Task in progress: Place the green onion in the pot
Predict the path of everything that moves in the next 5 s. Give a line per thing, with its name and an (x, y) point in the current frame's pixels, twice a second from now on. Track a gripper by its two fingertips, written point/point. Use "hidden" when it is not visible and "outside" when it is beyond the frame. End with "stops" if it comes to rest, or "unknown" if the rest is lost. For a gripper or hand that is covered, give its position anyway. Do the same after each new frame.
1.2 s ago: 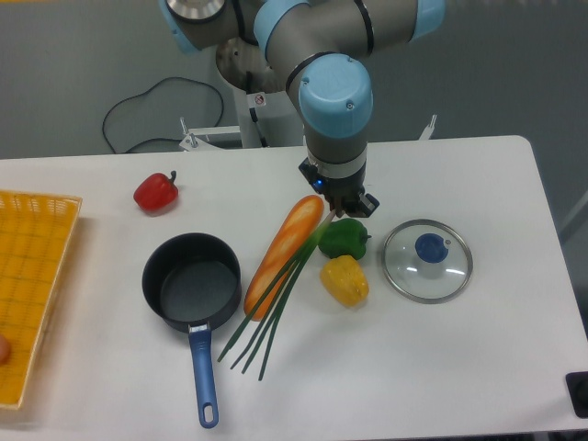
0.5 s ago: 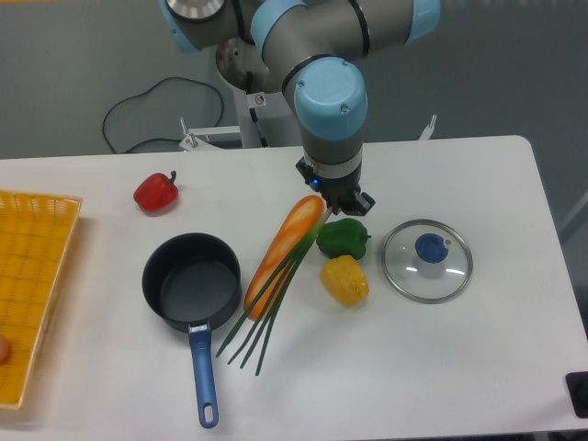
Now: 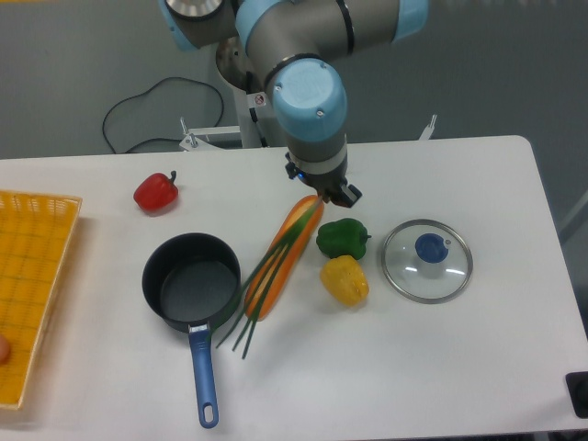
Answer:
green onion: (276, 260) (244, 208) (218, 199) (215, 205) (217, 216) (217, 229) (212, 236) (208, 241) (205, 246) (202, 250) (206, 251)
gripper: (326, 196)/(326, 196) (304, 143)/(304, 143) (270, 133)/(270, 133) (264, 144)/(264, 144) (269, 154)/(269, 154) (262, 167)/(262, 167) (256, 169)/(256, 169) (252, 176)/(252, 176) (247, 188)/(247, 188) (243, 193)/(242, 192) (252, 200)/(233, 184)

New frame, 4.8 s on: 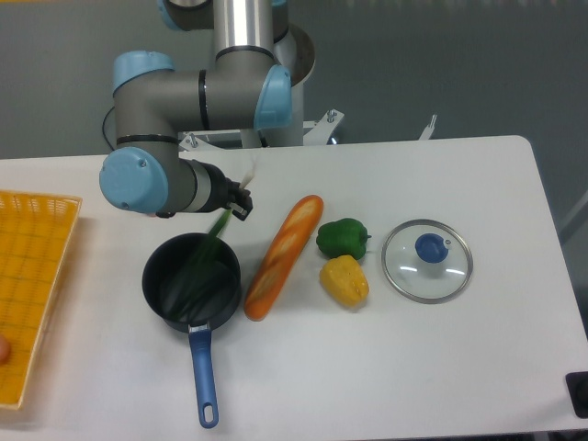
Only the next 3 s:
gripper: (247, 195)/(238, 188) (258, 208)/(223, 179) (260, 224)/(223, 196) (267, 253)/(225, 227) (298, 240)/(255, 212) (349, 226)/(307, 194) (392, 209)/(351, 175)

